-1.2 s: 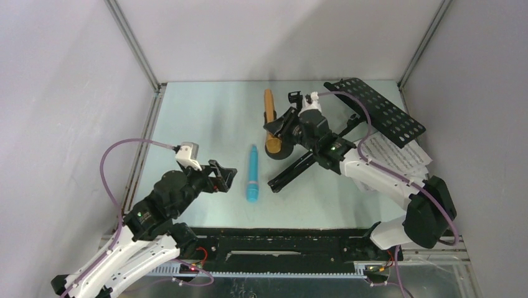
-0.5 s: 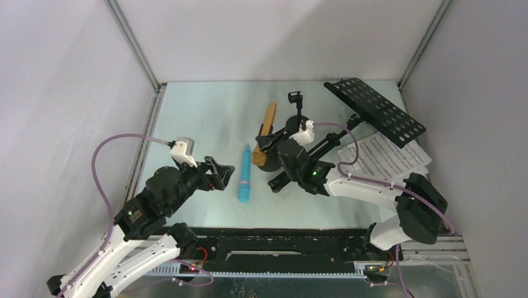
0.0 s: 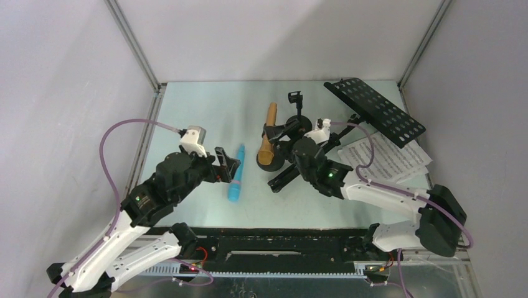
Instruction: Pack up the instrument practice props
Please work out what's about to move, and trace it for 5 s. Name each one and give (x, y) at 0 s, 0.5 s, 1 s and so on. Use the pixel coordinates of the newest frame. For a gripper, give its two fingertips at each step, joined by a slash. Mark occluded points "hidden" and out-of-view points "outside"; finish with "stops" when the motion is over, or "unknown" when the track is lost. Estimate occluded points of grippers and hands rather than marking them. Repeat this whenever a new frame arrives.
blue toy microphone: (237, 174) (230, 173) (224, 172) (219, 171) stops
gold toy microphone: (268, 135) (268, 135) (268, 135) (268, 135) (268, 135) (268, 134) (266, 134) (262, 136) (255, 145) (247, 158) (240, 170)
black round-base microphone stand: (270, 151) (270, 151) (270, 151) (270, 151) (270, 151) (270, 151) (268, 153) (266, 156) (269, 149) (276, 139) (282, 128)
robot's left gripper: (216, 157)/(239, 161) (220, 154)/(244, 157) (243, 138)/(267, 140) (257, 147)/(279, 150) (264, 148)/(275, 149) (264, 147)/(276, 149) (263, 146)/(275, 148) (258, 142)/(269, 143) (240, 160)/(250, 161) (223, 179)/(233, 180) (234, 181)/(243, 181)
robot's right gripper: (268, 127)/(281, 141) (294, 136)/(312, 142) (295, 157)/(313, 151) (292, 152)/(309, 142) (281, 154)/(294, 138) (269, 143)/(280, 125) (262, 136)/(269, 123) (260, 135)/(261, 132) (257, 136)/(259, 132) (277, 108)/(280, 105) (278, 107)/(282, 104)

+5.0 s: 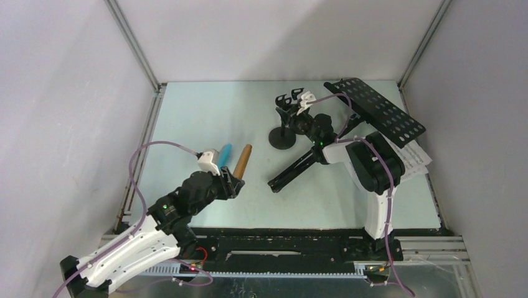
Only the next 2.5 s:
gold toy microphone: (239, 170) (241, 170) (243, 171) (245, 171) (246, 172) (256, 171)
robot's left gripper: (233, 181)/(243, 181) (236, 179)/(246, 178) (239, 185)/(249, 185) (234, 187)/(253, 185) (229, 177)/(250, 175) (204, 167)/(225, 165)
robot's right gripper: (278, 107)/(282, 104) (275, 127)/(293, 116) (290, 154)/(310, 142) (309, 164)/(330, 158) (324, 180)/(346, 185) (337, 175)/(357, 181)

